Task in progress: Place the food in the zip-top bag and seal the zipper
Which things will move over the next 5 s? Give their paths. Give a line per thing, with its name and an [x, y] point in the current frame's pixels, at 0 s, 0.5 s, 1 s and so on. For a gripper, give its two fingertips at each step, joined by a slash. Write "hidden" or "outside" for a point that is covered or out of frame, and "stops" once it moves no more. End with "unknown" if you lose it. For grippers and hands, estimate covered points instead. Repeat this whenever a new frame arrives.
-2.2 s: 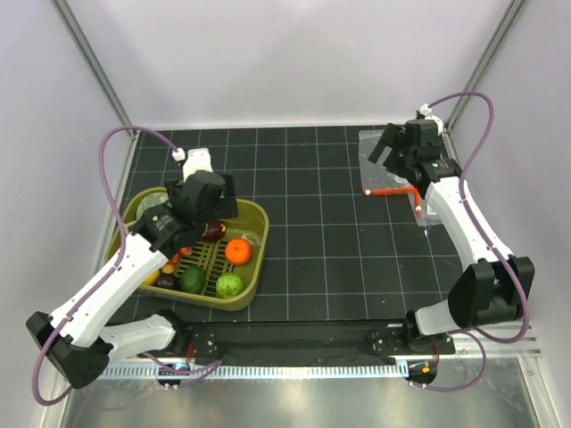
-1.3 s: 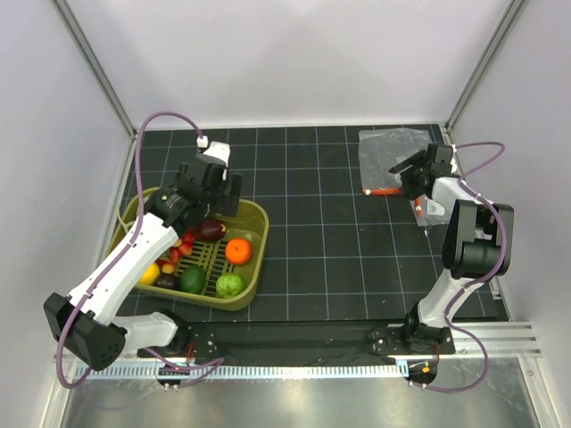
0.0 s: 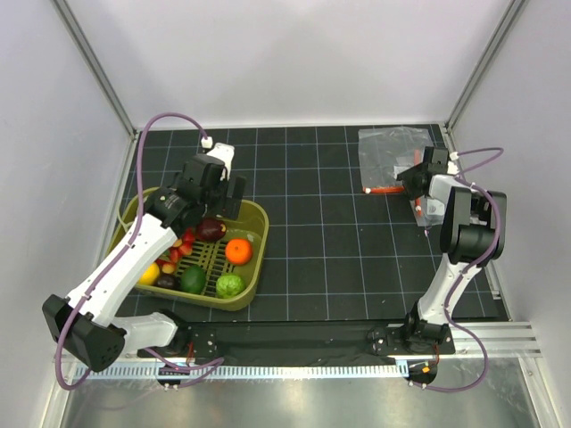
clear zip-top bag with orange zipper: [395, 160] [393, 152] [374, 148] [352, 149] [333, 162] [327, 166] [327, 168] [327, 165] [325, 164] [322, 167] [328, 169]
robot's left gripper: [199, 196]/[233, 205] [199, 195]/[233, 203] [207, 183]/[240, 192] [268, 156]/[297, 168] [316, 164]/[341, 173] [319, 173]/[337, 178] [326, 176]/[326, 176] [322, 172]/[322, 173] [321, 173]/[321, 173] [320, 176]/[320, 176] [309, 172]/[326, 176]
robot's right gripper: [399, 180]/[404, 191] [405, 167]/[405, 168] [400, 162]/[400, 162] [358, 141]/[358, 141] [335, 160]/[335, 160] [335, 160]/[335, 160] [332, 159]/[335, 160] [336, 160]/[350, 169] [342, 161]/[355, 170] [336, 159]/[349, 167] [346, 163]/[346, 163]

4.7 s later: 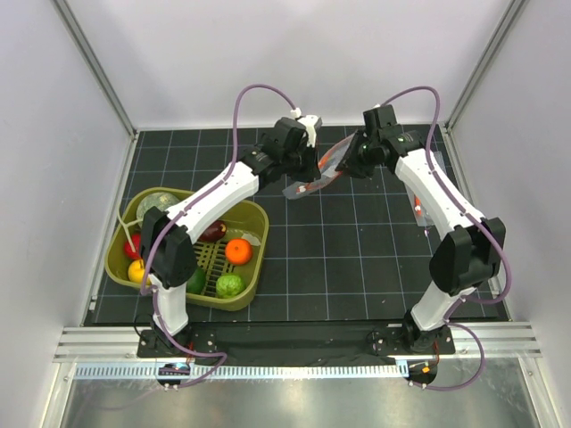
clear zip-top bag with orange zipper: [321, 169] [334, 169] [336, 162] [338, 164] [328, 175] [326, 175] [325, 178] [331, 178] [333, 182] stops
robot's left gripper: [319, 175]/[319, 175] [310, 163]/[330, 168] [322, 158]/[323, 158] [319, 171]/[319, 171] [289, 185]/[289, 185] [290, 186]/[291, 186] [296, 185]/[296, 185] [292, 178]/[306, 178] [300, 174]/[310, 174] [305, 176]/[305, 176] [298, 176]/[299, 176]
robot's right gripper: [338, 170]/[343, 173] [341, 154]/[341, 154] [341, 163]/[341, 163] [356, 155]/[356, 155] [356, 179]/[358, 178] [351, 174]/[358, 174] [331, 169]/[332, 169] [335, 168]/[335, 168] [330, 170]/[330, 170] [327, 170]/[335, 170] [332, 174]/[332, 174]

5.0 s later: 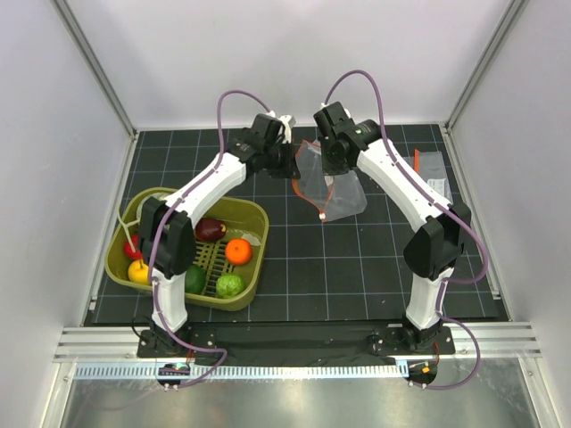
clear zip-top bag with orange zipper: [329, 184] [329, 185] [343, 185] [346, 187] [346, 187] [345, 186] [345, 184] [347, 183] [349, 182] [350, 178] [350, 174]
green netted melon with stem: [161, 215] [161, 215] [161, 215] [161, 215] [161, 215] [161, 215] [164, 215] [181, 192] [208, 149] [248, 137] [294, 139]
robot's left gripper: [298, 176]/[299, 176] [291, 186]/[292, 186] [272, 180]/[299, 179] [213, 179]/[247, 170] [140, 237]/[161, 205] [137, 233]/[140, 205] [136, 226]/[137, 204] [141, 212]/[141, 211] [180, 140]/[180, 139] [266, 107]/[266, 106] [313, 103]/[313, 103]
robot's right gripper: [332, 174]/[332, 174] [346, 171]/[346, 171] [344, 176]/[344, 176] [341, 179]/[341, 179] [338, 180]/[338, 180] [337, 180]/[337, 180] [336, 178]/[336, 178] [339, 177]/[339, 177] [340, 177]/[340, 177] [338, 168]/[338, 168] [346, 162]/[346, 162]

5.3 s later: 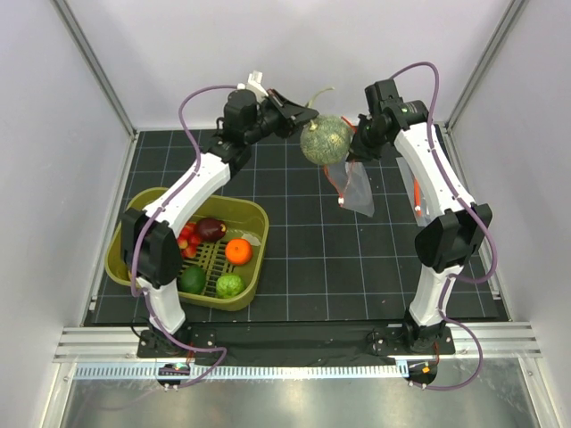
clear zip-top bag with orange zipper: [351, 171] [361, 173] [371, 175] [363, 191] [364, 199] [362, 202] [360, 204] [361, 204] [360, 204] [347, 195] [337, 189]
green netted melon with stem: [326, 140] [315, 157] [305, 174] [303, 184] [302, 199] [292, 205] [276, 196] [269, 190] [270, 189] [284, 179] [295, 158]
robot's left gripper: [317, 114]/[317, 113] [316, 145]/[316, 145] [305, 149]/[306, 149] [304, 157]/[305, 157] [301, 177]/[302, 177] [304, 177]/[305, 177] [260, 171]/[261, 170] [262, 169]/[262, 168] [263, 169]/[264, 168] [281, 157]/[282, 156] [297, 132]/[297, 131]
robot's right gripper: [348, 160]/[348, 160] [344, 159]/[344, 159] [341, 164]/[341, 164] [333, 179]/[333, 179] [330, 190]/[333, 191] [329, 196]/[337, 198] [325, 200]/[339, 202] [317, 198]/[329, 197] [331, 204]/[331, 204] [313, 186]/[313, 186] [310, 179]/[310, 179]

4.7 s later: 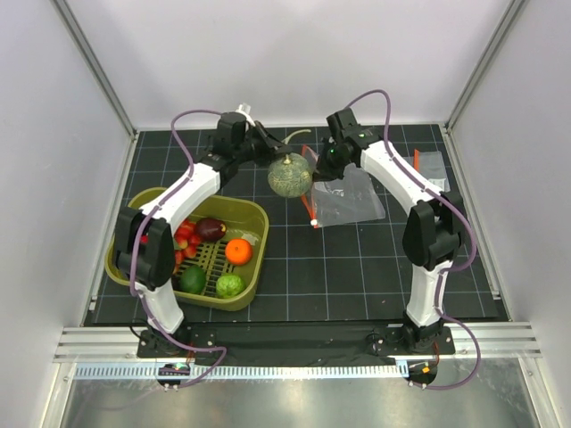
clear zip-top bag with orange zipper: [342, 190] [335, 189] [346, 179] [348, 172] [350, 203] [351, 206] [351, 205] [351, 202] [350, 200] [346, 204] [346, 207]
green netted melon with stem: [290, 175] [297, 149] [297, 161] [308, 179] [307, 198] [305, 206] [304, 207] [306, 206] [313, 207] [326, 214] [330, 217]
robot's left gripper: [290, 150]/[291, 149] [300, 123]/[300, 122] [301, 134]/[301, 134] [310, 153]/[310, 153] [307, 170]/[307, 170] [306, 181]/[306, 181] [300, 185]/[313, 172] [282, 190]/[300, 179] [289, 209]/[293, 206] [306, 200]/[309, 197] [299, 208]/[303, 205]
robot's right gripper: [312, 180]/[312, 180] [310, 176]/[310, 176] [322, 157]/[322, 157] [313, 156]/[313, 156] [310, 182]/[310, 182] [306, 191]/[306, 191] [307, 190]/[307, 190] [307, 188]/[307, 188] [307, 188]/[307, 188] [310, 194]/[310, 194] [315, 196]/[315, 196]

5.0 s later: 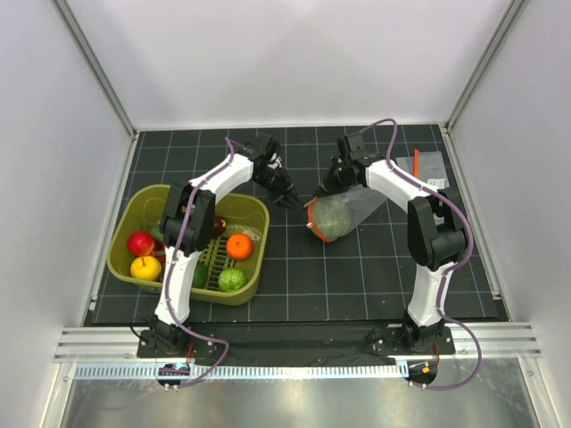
clear zip-top bag with orange zipper: [346, 208] [350, 217] [355, 213] [355, 209] [358, 209] [361, 210] [359, 212] [354, 218] [345, 216] [334, 201] [324, 181]
green netted melon with stem: [330, 218] [335, 226] [341, 220] [342, 214] [352, 213] [353, 215] [350, 217] [345, 222] [339, 222] [335, 210] [322, 188]
robot's left gripper: [298, 209]/[303, 205] [297, 209]/[302, 205] [297, 214]/[316, 203] [310, 211]/[331, 196] [331, 205]/[331, 205] [329, 207]/[329, 207] [326, 210]/[326, 210] [326, 212]/[326, 212] [331, 218]/[331, 218] [341, 194]/[341, 194] [328, 192]/[331, 191]
robot's right gripper: [316, 196]/[316, 196] [324, 204]/[324, 204] [331, 198]/[331, 198] [324, 192]/[324, 192] [318, 183]/[325, 191] [340, 166]/[356, 181] [378, 172]/[397, 189] [374, 208]/[389, 223] [348, 220]/[354, 226] [320, 191]/[322, 194] [309, 153]/[314, 160]

